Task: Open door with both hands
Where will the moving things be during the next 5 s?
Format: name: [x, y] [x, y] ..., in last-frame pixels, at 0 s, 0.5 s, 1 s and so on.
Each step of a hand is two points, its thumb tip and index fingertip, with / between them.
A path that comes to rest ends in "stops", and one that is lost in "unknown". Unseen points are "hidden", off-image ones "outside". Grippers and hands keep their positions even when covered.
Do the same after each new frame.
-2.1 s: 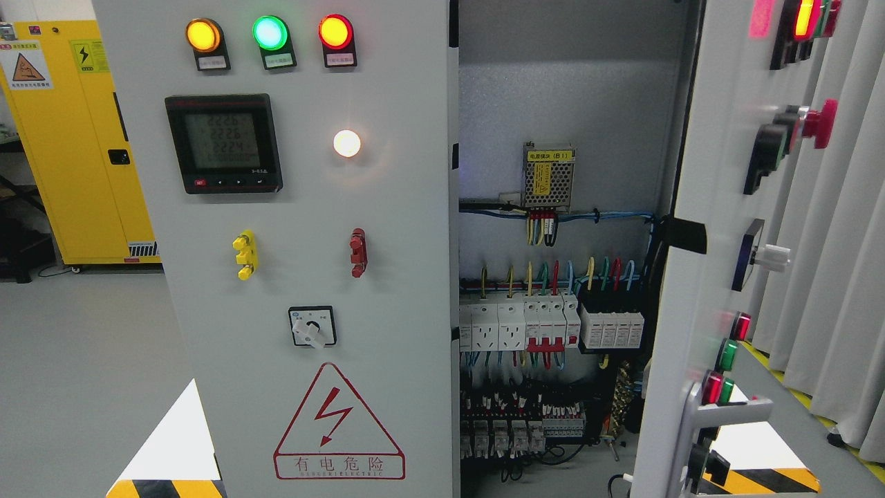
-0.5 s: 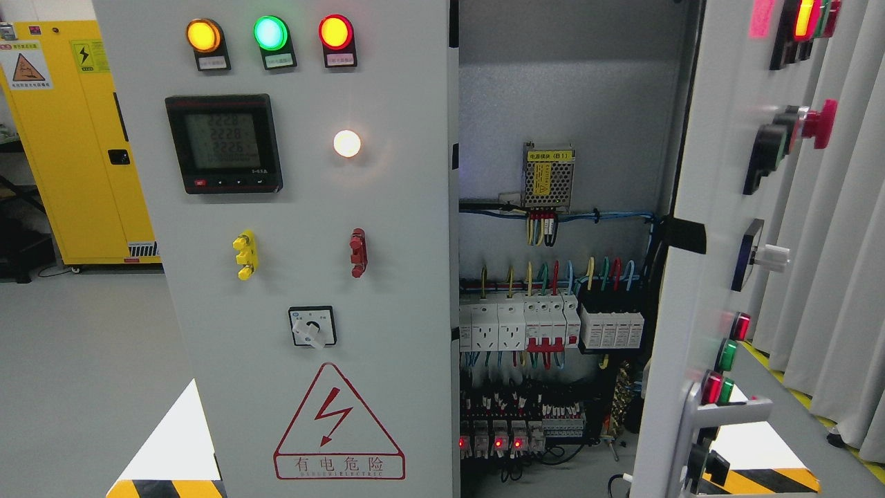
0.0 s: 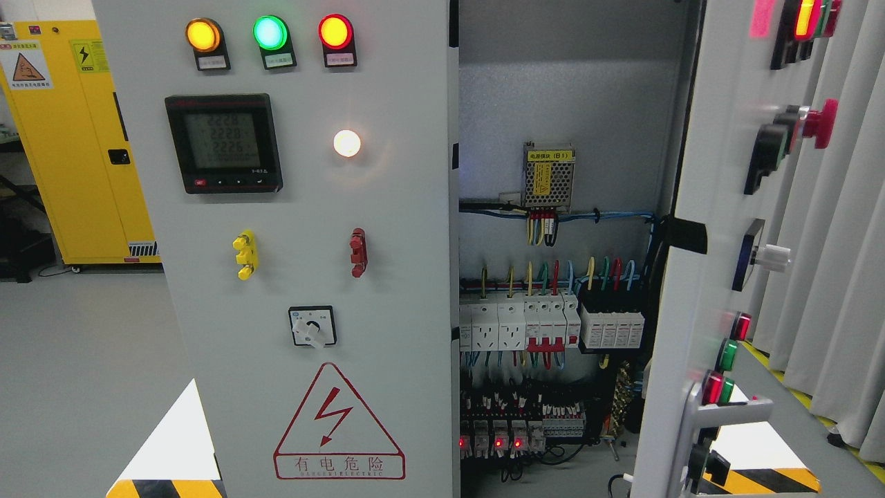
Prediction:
grey cabinet door with buttons and handle: [722, 241] [722, 241] [722, 241] [722, 241] [722, 241] [722, 241] [722, 241] [722, 241] [722, 241] [723, 241] [760, 245]
left hand: outside outside outside [295, 389]/[407, 380] [357, 333]/[468, 336] [429, 293]/[540, 307] [485, 267]/[599, 291] [498, 217]/[627, 246] [527, 191]/[663, 239] [569, 190]/[687, 247] [621, 207]/[734, 271]

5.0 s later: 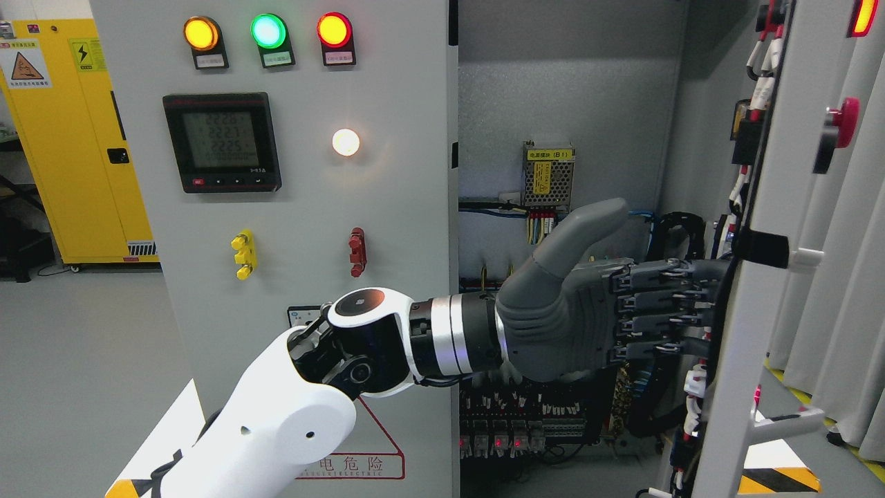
grey cabinet door with buttons and handle: [761, 245] [802, 257] [811, 268] [816, 274] [818, 276] stops
left hand: [622, 208]/[736, 271] [698, 208]/[831, 281] [804, 202]/[884, 284] [884, 210]/[884, 295] [884, 221]/[884, 309] [884, 242]/[884, 331] [884, 263]/[884, 351] [884, 259]/[884, 346] [815, 241]/[867, 313] [616, 308]/[714, 354] outside

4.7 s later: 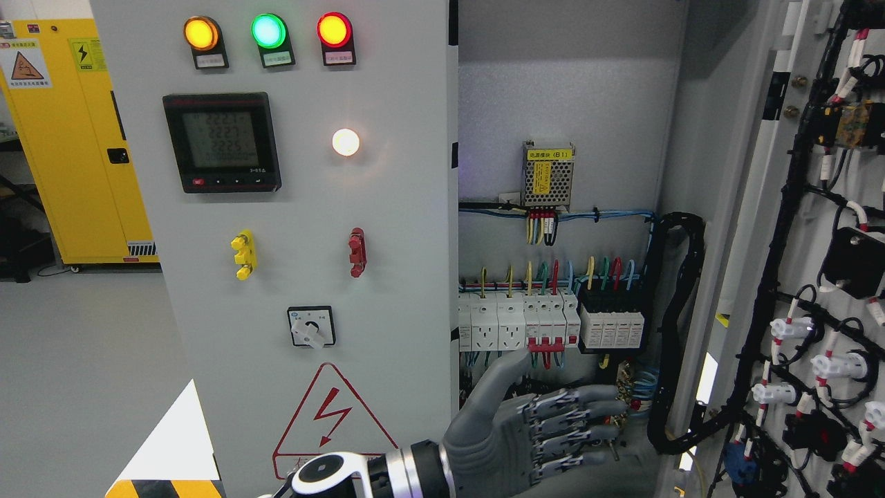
right hand: outside outside outside outside outside outside outside outside outside [592, 497]/[564, 490] [574, 453]/[546, 411]

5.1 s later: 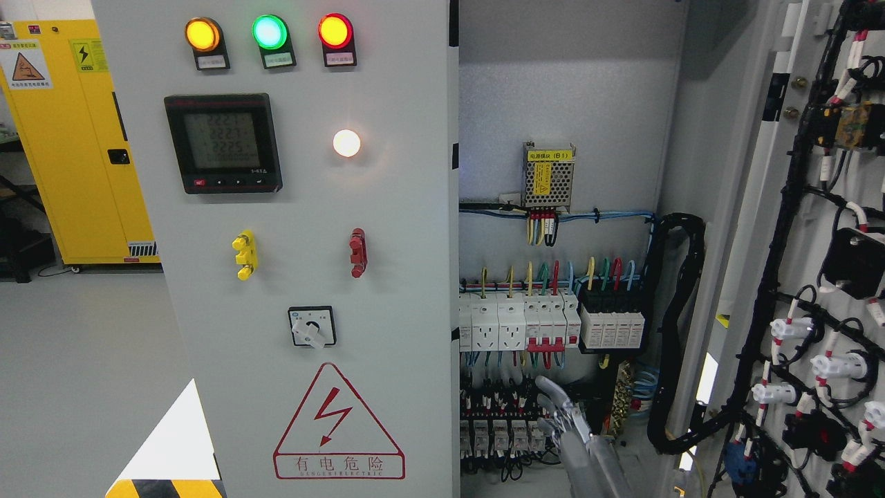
right hand: [567, 436]/[539, 380] [553, 356]/[527, 310] [531, 301]/[506, 269] [516, 269]/[491, 248] [498, 264]/[472, 248] [502, 256]/[467, 244] [503, 255]/[458, 242] [501, 247]/[449, 235] [497, 242]/[442, 233] [494, 238]/[437, 233] [495, 238]/[434, 235]

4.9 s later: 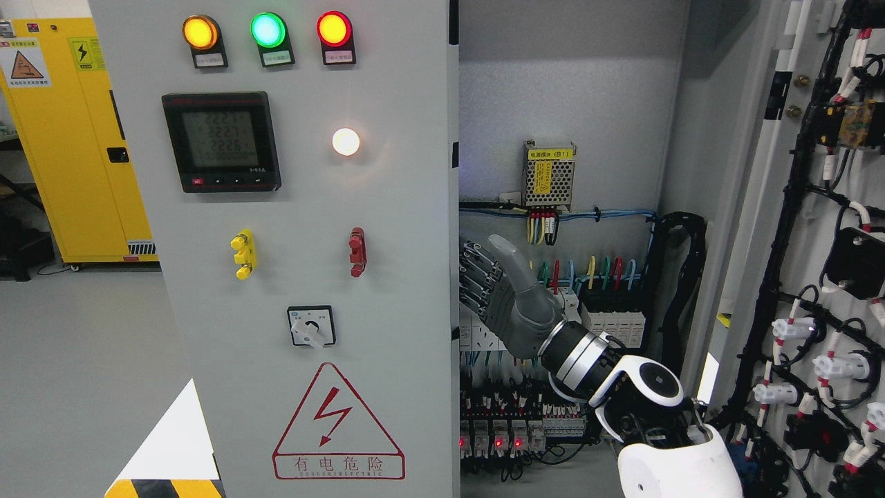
grey cabinet door with meter and warning sign: [297, 235] [297, 235] [296, 235] [292, 238] [205, 238] [90, 266] stops
right hand: [494, 238]/[434, 235] [499, 237]/[436, 235] [492, 232]/[429, 234] [484, 235]/[420, 239] [485, 252]/[417, 250] [458, 312]/[376, 311] [392, 396]/[307, 391] [327, 480]/[238, 471] outside outside outside

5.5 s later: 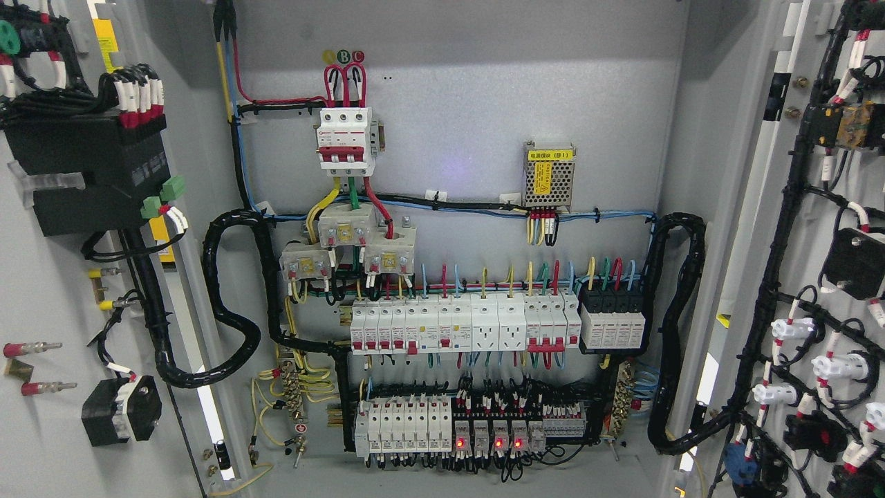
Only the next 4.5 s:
right hand: outside outside outside outside outside outside outside outside [788, 497]/[748, 487] [809, 497]/[768, 482]

